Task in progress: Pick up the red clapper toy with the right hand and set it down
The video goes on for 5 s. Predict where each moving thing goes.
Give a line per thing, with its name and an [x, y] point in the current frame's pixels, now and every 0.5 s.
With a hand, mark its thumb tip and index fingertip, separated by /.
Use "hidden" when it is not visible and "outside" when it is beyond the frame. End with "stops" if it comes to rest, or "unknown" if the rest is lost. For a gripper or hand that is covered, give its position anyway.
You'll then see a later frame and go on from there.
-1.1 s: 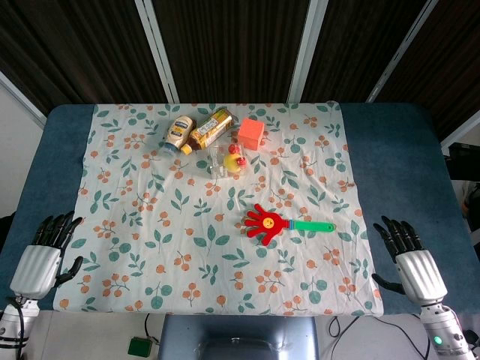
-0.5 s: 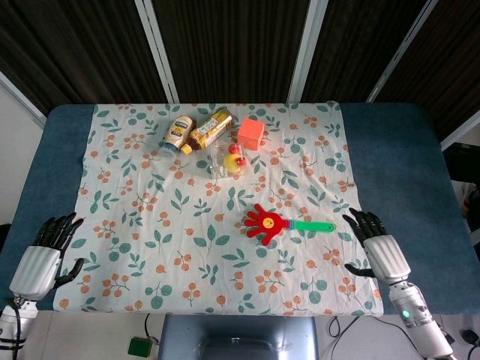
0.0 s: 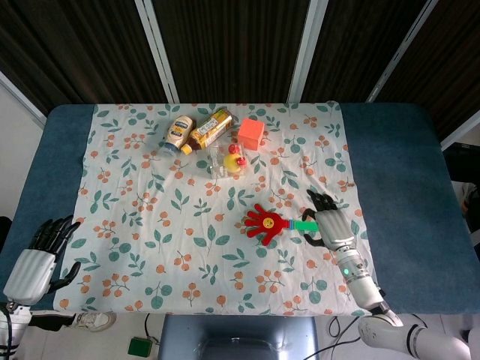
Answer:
red hand-shaped clapper toy with green handle: [283, 225] [283, 225] [283, 225] [283, 225] [282, 224] [280, 219] [274, 218] [267, 229] [260, 239] [266, 230] [280, 212]
right robot hand: [305, 235]/[303, 220] [302, 232]/[301, 218] [299, 231]/[298, 219] [298, 231]/[297, 220] [296, 230]/[296, 219] [294, 226]/[295, 215] [289, 229]/[290, 217] [287, 240]/[287, 225] [281, 245]/[280, 231] [286, 238]/[286, 225] [295, 224]/[296, 212]

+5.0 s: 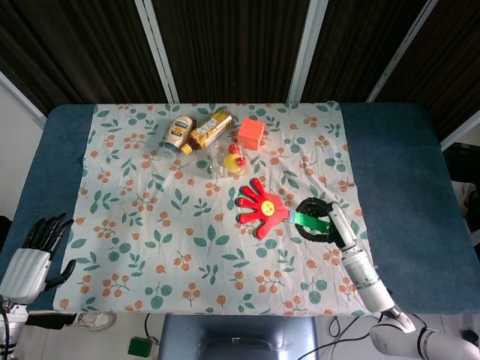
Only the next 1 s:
red hand-shaped clapper toy with green handle: [280, 212] [275, 224] [272, 229]
right robot hand: [295, 224]/[296, 212] [290, 229]/[289, 218] [302, 236]/[297, 202]

